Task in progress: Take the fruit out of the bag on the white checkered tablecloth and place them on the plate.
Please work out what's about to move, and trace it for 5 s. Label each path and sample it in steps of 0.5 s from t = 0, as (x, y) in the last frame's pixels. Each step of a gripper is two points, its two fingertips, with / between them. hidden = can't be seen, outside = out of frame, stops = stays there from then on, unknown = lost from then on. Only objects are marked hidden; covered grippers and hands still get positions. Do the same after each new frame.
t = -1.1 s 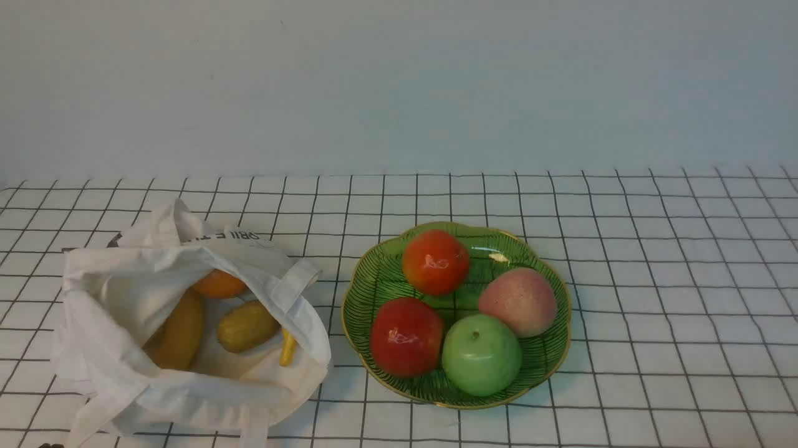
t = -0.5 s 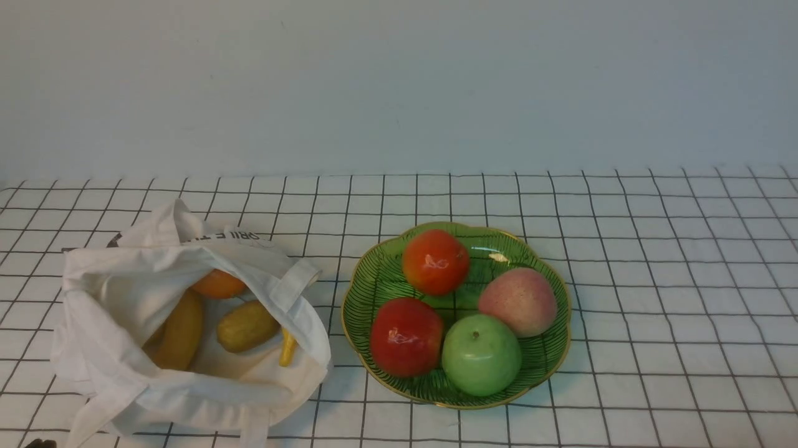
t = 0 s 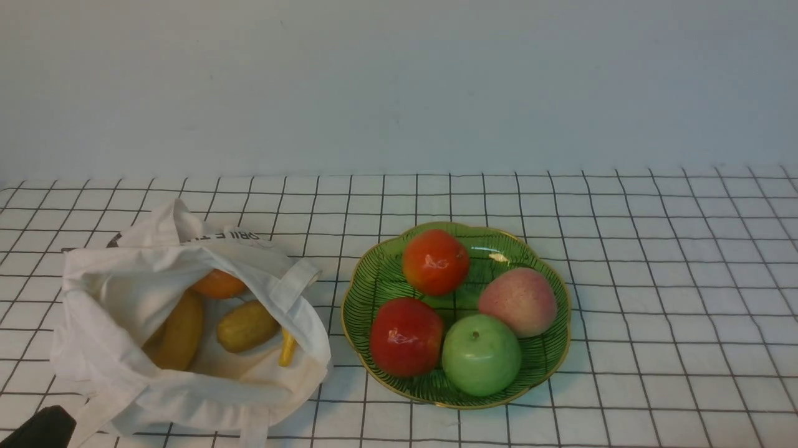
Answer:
brown kiwi: (248, 325) (248, 325) (248, 325) (248, 325) (248, 327) (246, 336) (238, 351) (253, 339) (423, 276) (482, 268) (466, 298)
robot's left gripper: (62, 421)/(62, 421) outside (34, 281)/(34, 281) (220, 339)/(220, 339) (252, 323)/(260, 330) (249, 303)/(282, 334) (241, 341)/(265, 359) (235, 301)/(264, 318) (438, 197)/(467, 212) (467, 234)/(498, 253) (451, 171)/(495, 197)

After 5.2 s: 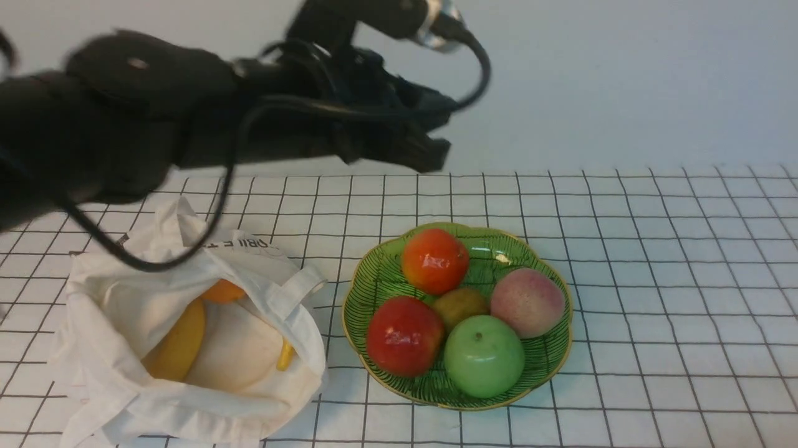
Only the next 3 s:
robot's left gripper: (439, 102)/(448, 108) (87, 69)/(87, 69) outside outside outside outside outside

